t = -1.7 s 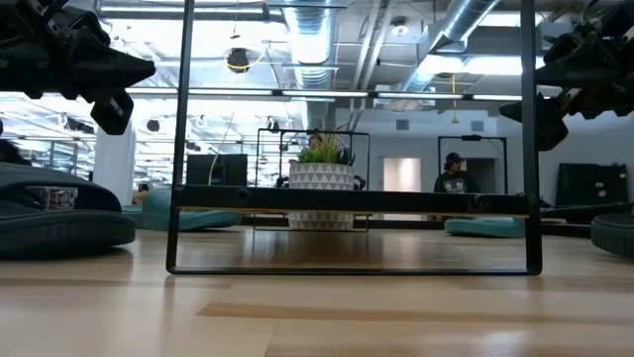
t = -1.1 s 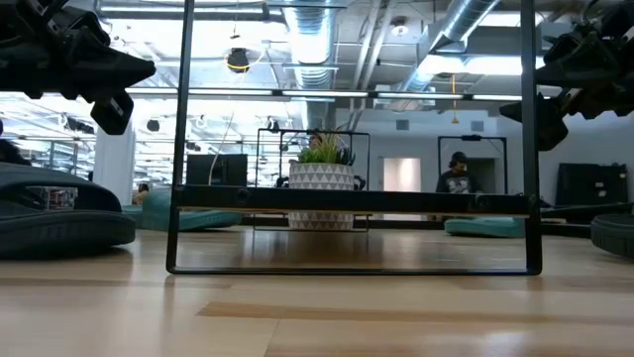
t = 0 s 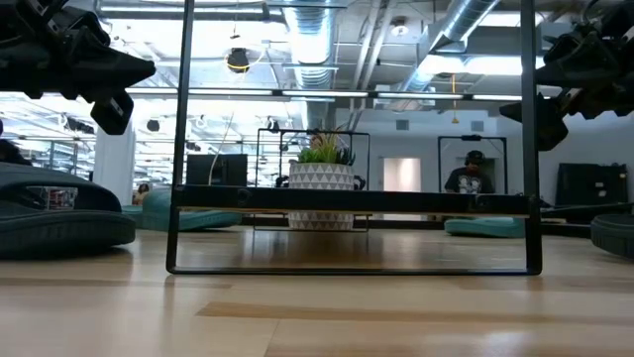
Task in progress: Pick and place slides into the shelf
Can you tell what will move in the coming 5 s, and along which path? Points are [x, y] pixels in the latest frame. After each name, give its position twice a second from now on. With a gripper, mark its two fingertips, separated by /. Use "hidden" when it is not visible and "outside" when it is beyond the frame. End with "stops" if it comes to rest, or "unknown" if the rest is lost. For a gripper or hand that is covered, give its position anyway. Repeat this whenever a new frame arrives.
robot's left gripper: [152, 69]/[152, 69] [164, 78]/[164, 78] [168, 91]/[168, 91] [166, 96]/[166, 96] [162, 78]/[162, 78] [146, 65]/[146, 65] [138, 93]/[138, 93] [145, 54]/[145, 53] outside [155, 74]/[155, 74] [119, 135]/[119, 135]
robot's right gripper: [522, 82]/[500, 112] [522, 82]/[500, 112] [518, 31]/[494, 63] outside outside outside outside outside outside outside/[500, 26] outside/[500, 25]

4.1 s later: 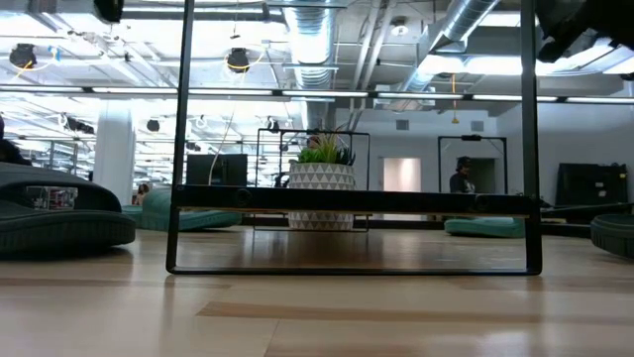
robot's left gripper: outside [139, 91]/[139, 91] [115, 145]/[115, 145] [150, 158]/[150, 158] [168, 143]/[168, 143] [156, 157]/[163, 150] [147, 187]/[158, 182] [149, 172]/[158, 170] [147, 181]/[156, 180] [147, 188]/[156, 187] [156, 187]/[163, 184]
robot's right gripper: outside outside/[500, 25] outside/[500, 25] outside/[498, 29] outside/[498, 29] outside/[497, 31] outside/[497, 28] outside/[497, 30] outside/[500, 25] outside/[506, 16] outside/[513, 19]

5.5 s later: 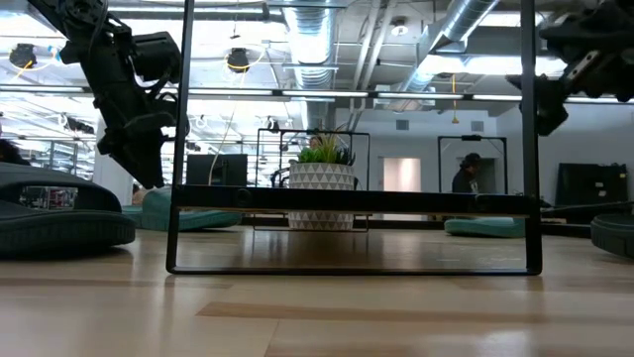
teal slide sandal: [181, 212] [181, 212] [181, 213] [176, 206] [161, 178] [142, 118] [151, 74] [181, 63] [214, 52] [255, 42] [262, 41]
robot's left gripper: [153, 188]/[161, 186] [151, 192]/[160, 189] [166, 207]/[173, 206] [162, 208]/[163, 207] [166, 172]/[166, 172] [149, 109]/[149, 109] [186, 51]/[186, 51] [176, 27]/[176, 27] [186, 37]/[186, 37] [224, 27]/[224, 27] [231, 29]/[231, 29]
robot's right gripper: [536, 40]/[506, 79] [520, 53]/[498, 90] [522, 53]/[499, 90] [522, 53]/[498, 90] [521, 53]/[498, 90] [508, 62]/[491, 96] [498, 55]/[485, 89] [498, 48]/[486, 85] [501, 22]/[487, 59] [456, 14]/[451, 35] outside/[417, 11]

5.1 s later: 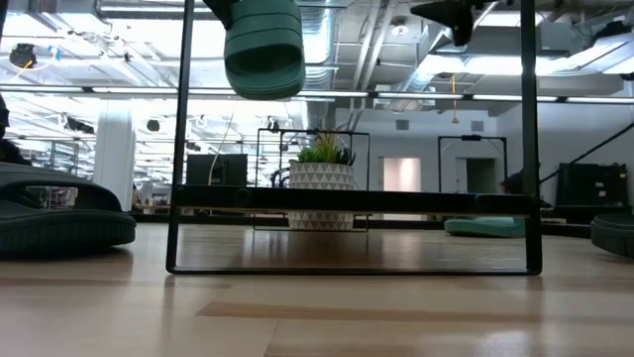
teal slide sandal: [263, 41] [255, 42] [251, 43] [259, 41] [259, 41] [258, 41] [254, 42] [252, 43] [256, 44] [262, 53] [284, 41]
robot's left gripper: [231, 29]/[231, 29] [221, 29]/[221, 29] [218, 29]/[218, 29] [225, 28]/[225, 28] [225, 27]/[225, 27] [225, 27]/[225, 27] [221, 29]/[221, 29] [221, 29]/[221, 29] [229, 30]/[227, 30] [243, 13]/[230, 11] outside
robot's right gripper: outside/[409, 12] outside/[371, 22] outside outside outside outside outside outside/[284, 3] [286, 0]/[286, 4] [288, 4]/[288, 7] [296, 15]/[297, 18]

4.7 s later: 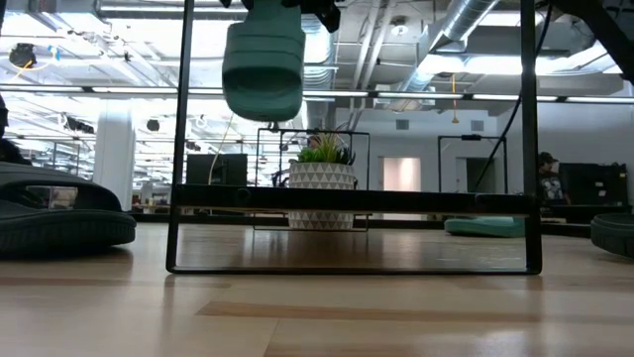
teal slide sandal: [265, 59] [297, 30] [316, 13] hidden hidden [392, 20] [384, 60] [378, 87] [360, 108] [342, 130] [326, 149]
robot's left gripper: [248, 10]/[229, 7] outside outside outside outside stops
robot's right gripper: [287, 5]/[288, 8] [315, 6]/[316, 9] outside outside outside outside [444, 39]/[446, 43] [452, 66]/[454, 70] [447, 105]/[449, 109] [424, 128]/[425, 132] [398, 141]/[399, 145]

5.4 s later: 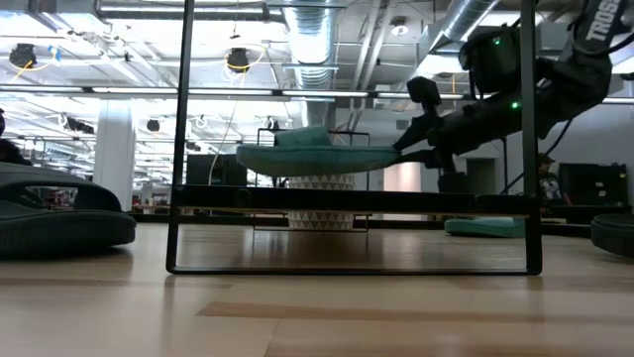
teal slide sandal: [316, 156] [315, 170] [315, 178] [317, 183] stops
robot's right gripper: [389, 154]/[390, 159] [386, 168]/[388, 172] [387, 183]/[388, 187] [388, 188]/[391, 197] [386, 184]/[393, 201] [382, 179]/[394, 207] [378, 176]/[390, 205] [394, 179]/[411, 205] [422, 149]/[440, 175] [453, 66]/[461, 95] outside/[505, 11]

